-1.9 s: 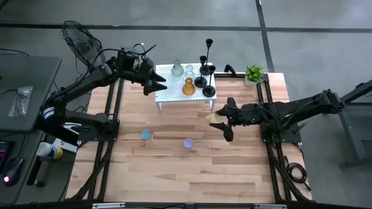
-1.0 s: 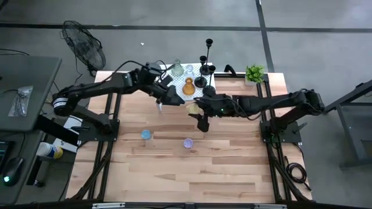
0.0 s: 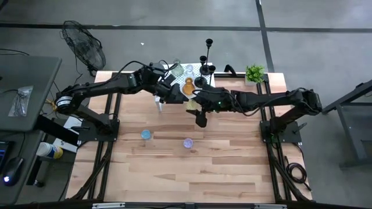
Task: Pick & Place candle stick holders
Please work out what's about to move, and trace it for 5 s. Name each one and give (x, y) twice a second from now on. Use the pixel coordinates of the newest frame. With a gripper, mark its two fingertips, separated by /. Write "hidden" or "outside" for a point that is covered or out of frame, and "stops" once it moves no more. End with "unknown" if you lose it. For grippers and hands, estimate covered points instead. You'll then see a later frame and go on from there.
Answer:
yellow glass candle holder: (191, 105) (189, 102) (189, 102) (190, 102) (190, 103) (190, 103) (181, 95) (174, 87) (175, 83) (176, 81) (176, 79)
robot's left gripper: (183, 102)/(188, 100) (183, 102)/(188, 99) (185, 104)/(190, 102) (185, 104)/(189, 103) (185, 105)/(189, 103) (186, 104)/(189, 103) (183, 100)/(186, 99) (169, 84)/(172, 83) (173, 83)/(177, 80) stops
robot's right gripper: (187, 110)/(189, 101) (186, 107)/(188, 98) (186, 107)/(188, 98) (186, 107)/(189, 98) (186, 110)/(189, 99) (187, 112)/(190, 100) (198, 115)/(201, 104) (204, 119)/(207, 107) stops

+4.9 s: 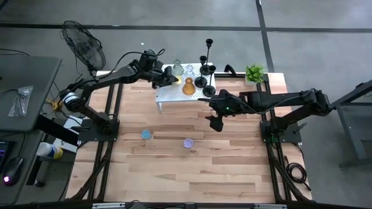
robot's left gripper: (174, 83)/(178, 80) (174, 85)/(178, 82) (175, 86)/(178, 83) (174, 85)/(180, 82) (169, 82)/(174, 78) (166, 85)/(172, 82) (165, 84)/(169, 83) (159, 79)/(161, 82) (162, 79)/(162, 79) (169, 81)/(169, 81) (173, 82)/(173, 82)

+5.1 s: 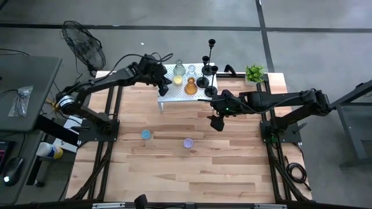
robot's left gripper: (172, 81)/(172, 81) (156, 91)/(156, 91) (147, 104)/(147, 104) (144, 115)/(144, 115) (149, 127)/(149, 127) (141, 130)/(143, 138) (141, 128)/(143, 138) (145, 129)/(147, 139) (146, 130)/(147, 140) (147, 130)/(148, 141) (148, 132)/(149, 141)

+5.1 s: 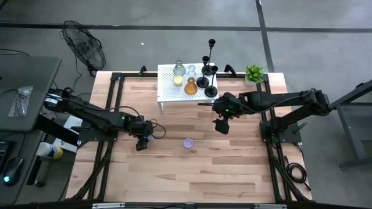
blue glass candle holder: (148, 136) (149, 136) (152, 124) (160, 94) (166, 78) (169, 73) stops
robot's left gripper: (149, 133)/(149, 141) (148, 133)/(149, 141) (153, 121)/(155, 129) (160, 91)/(164, 98) (165, 76)/(170, 82) (166, 71)/(172, 76) stops
robot's right gripper: (213, 121)/(216, 110) (213, 121)/(216, 110) (213, 121)/(216, 110) (213, 121)/(216, 110) (213, 121)/(216, 110) (219, 129)/(221, 119) (221, 131)/(222, 121) (223, 129)/(223, 122) (227, 126)/(227, 119) (229, 127)/(229, 120) (229, 126)/(230, 117)

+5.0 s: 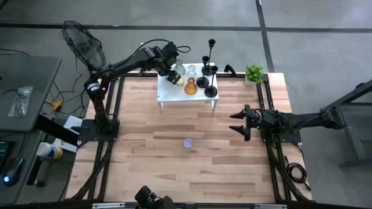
robot's left gripper: (167, 72)/(173, 77) (167, 72)/(173, 77) (166, 68)/(174, 75) (158, 70)/(167, 78) (159, 83)/(168, 91) (168, 95)/(177, 107) (174, 119)/(180, 131) (176, 131)/(176, 144) (180, 138)/(178, 151) (186, 139)/(184, 152) (190, 136)/(189, 149)

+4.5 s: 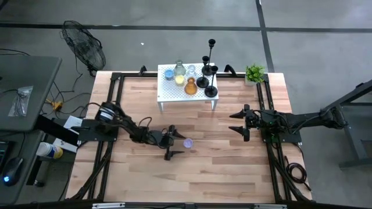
purple glass candle holder: (188, 143) (188, 143) (188, 143) (188, 143) (188, 143) (186, 132) (178, 112) (172, 97) (171, 89) stops
robot's left gripper: (186, 139)/(184, 152) (190, 136)/(189, 149) (192, 138)/(191, 151) (192, 139)/(191, 151) (192, 140)/(191, 149) (191, 129)/(192, 138) (180, 108)/(185, 116) (172, 91)/(179, 96) (170, 83)/(177, 88) (172, 85)/(179, 91) (171, 84)/(180, 92)

